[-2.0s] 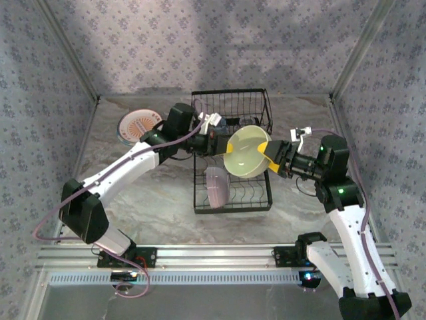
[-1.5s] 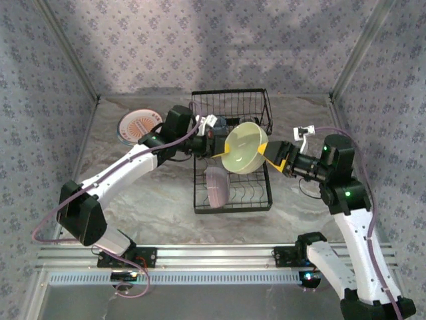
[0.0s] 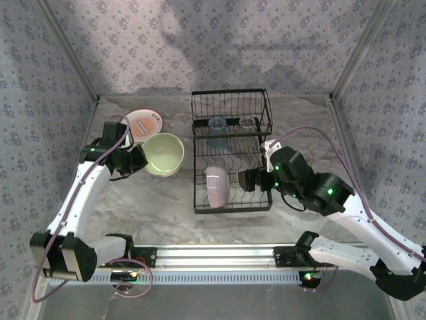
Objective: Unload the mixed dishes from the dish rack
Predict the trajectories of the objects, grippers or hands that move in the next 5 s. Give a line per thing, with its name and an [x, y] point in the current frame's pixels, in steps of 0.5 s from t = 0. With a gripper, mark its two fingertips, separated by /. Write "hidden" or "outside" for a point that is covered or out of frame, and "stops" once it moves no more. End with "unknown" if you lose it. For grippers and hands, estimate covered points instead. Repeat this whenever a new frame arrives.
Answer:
light green bowl: [162, 155] [165, 152] [168, 143] [173, 138] [176, 132] [178, 129] stops
robot's left gripper: [144, 163]/[144, 163] [148, 160]/[148, 160] [153, 151]/[153, 151] [159, 145]/[159, 145] [161, 140]/[161, 140] [165, 137]/[165, 137] [164, 137]/[168, 134] [163, 135]/[172, 128] [153, 138]/[170, 124] [165, 175]/[182, 171] [180, 193]/[195, 192]
robot's right gripper: [242, 174]/[266, 167] [242, 178]/[267, 170] [242, 182]/[267, 174] [242, 186]/[267, 176] [243, 187]/[268, 178] [244, 188]/[269, 178] [243, 188]/[269, 179] [243, 188]/[268, 179] [240, 187]/[266, 178] [228, 190]/[253, 181] [210, 190]/[235, 185]

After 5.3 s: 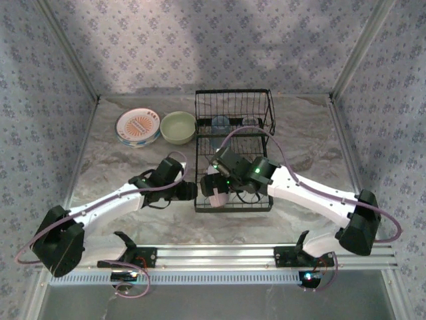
lilac bowl: [219, 186] [221, 185] [226, 182] [228, 181] [229, 180] [230, 180] [230, 180] [230, 180] [233, 179] [236, 179] [243, 178]
translucent blue cup: [220, 132] [223, 131] [227, 129] [230, 128] [231, 128] [232, 128] [232, 128] [232, 128] stops
black wire dish rack: [234, 150] [237, 149] [241, 147] [244, 146] [245, 146] [246, 145] [246, 145] [247, 145] stops
clear drinking glass: [250, 127] [252, 126] [257, 125] [259, 124] [260, 124] [261, 123] [261, 123] [262, 123] stops
robot's left gripper: [186, 192]/[196, 192] [196, 191]/[197, 191] [205, 187]/[205, 187] [206, 187]/[206, 187] [207, 186]/[207, 186] [207, 186]/[207, 186] [208, 186]/[208, 186] [208, 185]/[208, 185] [211, 184]/[211, 184] [211, 184]/[211, 184] [205, 190]/[214, 189]
robot's right gripper: [207, 187]/[231, 182] [209, 187]/[234, 182] [213, 183]/[238, 180] [218, 183]/[243, 181] [216, 185]/[240, 184] [216, 185]/[240, 184] [217, 184]/[240, 184] [220, 183]/[240, 183] [222, 183]/[242, 181] [227, 183]/[246, 180] [232, 178]/[251, 176]

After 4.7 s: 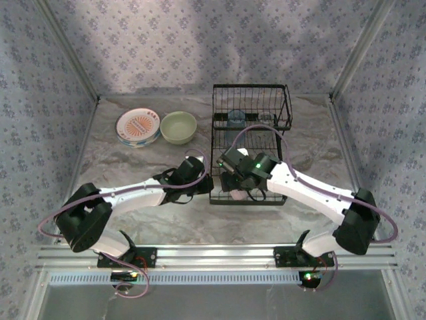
lilac bowl: [238, 179] [246, 177] [244, 173] [236, 166] [228, 159] [223, 154] [221, 155] [216, 156] [197, 149] [180, 134] [178, 122]
robot's left gripper: [210, 185]/[212, 184] [202, 189]/[215, 189] [192, 174]/[210, 173] [199, 168]/[211, 167] [204, 164]/[212, 162] [209, 162]/[211, 161] [208, 160]/[208, 160] [205, 162]/[205, 162] [183, 160]/[183, 160] [160, 143]/[160, 143] [161, 128]/[161, 128]
robot's right gripper: [228, 183]/[247, 179] [237, 179]/[256, 178] [238, 173]/[254, 175] [236, 162]/[247, 167] [233, 155]/[240, 162] [232, 154]/[239, 161] [229, 155]/[236, 161] [227, 154]/[237, 160] [236, 163]/[260, 160] [240, 169]/[266, 161] [245, 176]/[271, 167]

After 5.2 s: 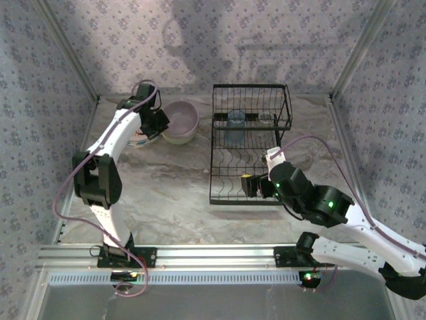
robot's left gripper: [164, 130]/[164, 130] [164, 132]/[165, 132] [164, 131]/[164, 131] [163, 132]/[163, 132] [162, 132]/[167, 128] [158, 129]/[172, 117] [152, 131]/[170, 116] [180, 166]/[199, 161] [193, 184]/[212, 186] [200, 188]/[211, 189] [210, 189]/[210, 189]
robot's right gripper: [245, 176]/[271, 168] [245, 179]/[270, 170] [243, 180]/[268, 171] [241, 181]/[267, 172] [240, 180]/[265, 171] [234, 185]/[257, 173] [235, 188]/[256, 174] [237, 190]/[258, 177] [236, 187]/[258, 174] [235, 173]/[257, 164] [231, 166]/[253, 159]

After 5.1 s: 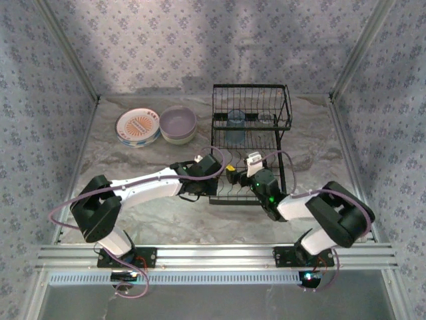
translucent blue cup: [236, 127] [236, 127] [237, 131] [238, 132] [239, 132] [239, 132] [241, 131] [245, 134] [246, 142] [248, 149] [253, 153]
black wire dish rack: [250, 144] [250, 145] [254, 149] [256, 150] [256, 151] [256, 151] [256, 151] [256, 151] [256, 151] [259, 149] [262, 147]
clear drinking glass: [265, 122] [265, 122] [267, 125] [268, 127] [269, 127] [269, 127] [269, 127] [269, 127] [269, 127] [273, 126] [278, 125]
robot's left gripper: [210, 189]/[210, 189] [211, 190]/[211, 190] [217, 197]/[217, 197] [219, 200]/[219, 200] [219, 200]/[219, 200] [220, 200]/[220, 200] [220, 200]/[220, 200] [220, 200]/[220, 200] [220, 200]/[220, 200] [221, 197]/[221, 197] [223, 191]/[223, 191]
robot's right gripper: [230, 165]/[251, 158] [228, 156]/[249, 150] [227, 150]/[249, 145] [228, 141]/[250, 138] [228, 136]/[251, 134] [231, 136]/[249, 134] [234, 134]/[248, 133] [239, 136]/[252, 136] [241, 144]/[254, 144] [241, 152]/[254, 150] [248, 156]/[262, 154]

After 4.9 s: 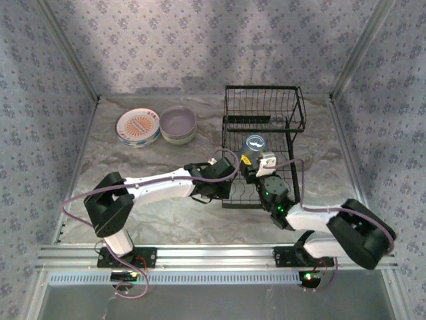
translucent blue cup: [252, 153] [256, 156] [260, 160] [264, 163] [261, 162] [256, 162] [255, 163] [255, 166] stops
robot's left gripper: [223, 193]/[223, 193] [224, 189]/[224, 189] [220, 189]/[231, 191] [210, 183]/[232, 187] [189, 175]/[211, 182] [188, 173]/[206, 188] [218, 178]/[228, 201] [227, 168]/[237, 185] [230, 166]/[236, 174] [233, 164]/[237, 170] [234, 168]/[234, 168]
robot's right gripper: [245, 156]/[259, 154] [253, 161]/[266, 159] [257, 166]/[270, 165] [258, 169]/[272, 167] [257, 168]/[270, 168] [252, 164]/[263, 167] [254, 159]/[262, 167] [255, 163]/[259, 172] stops

